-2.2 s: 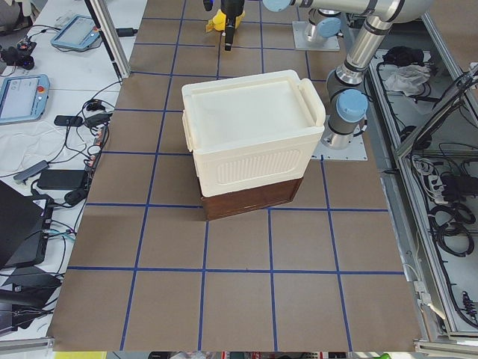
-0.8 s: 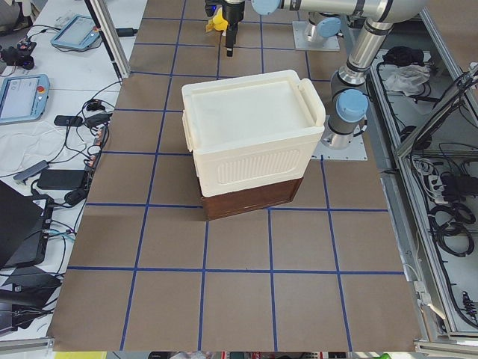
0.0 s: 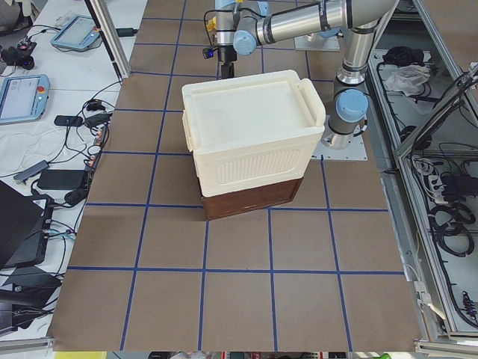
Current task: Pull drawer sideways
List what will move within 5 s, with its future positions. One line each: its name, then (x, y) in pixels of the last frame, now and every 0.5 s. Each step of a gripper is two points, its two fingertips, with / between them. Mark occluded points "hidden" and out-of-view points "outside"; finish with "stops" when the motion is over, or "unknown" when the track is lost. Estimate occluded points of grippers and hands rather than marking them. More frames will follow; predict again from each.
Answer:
robot gripper: (228, 93)/(229, 87) (225, 105)/(228, 98) (223, 115)/(227, 108) (221, 122)/(225, 114) (219, 128)/(223, 120) stops

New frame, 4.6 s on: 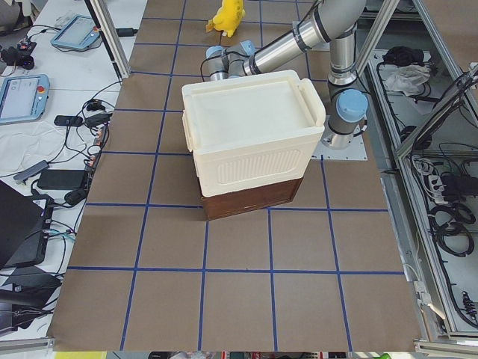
robot gripper: (220, 130)/(223, 122) (220, 129)/(223, 123) (220, 127)/(223, 123) (220, 125)/(222, 121) (220, 123)/(222, 120) (220, 119)/(222, 116) (220, 113)/(223, 110) stops

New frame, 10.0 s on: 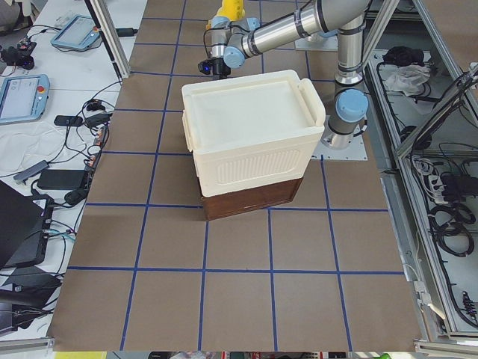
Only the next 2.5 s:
robot gripper: (217, 105)/(224, 99) (217, 71)/(224, 64) (222, 47)/(225, 46) (220, 47)/(223, 46) (216, 52)/(219, 50) (214, 55)/(217, 54)

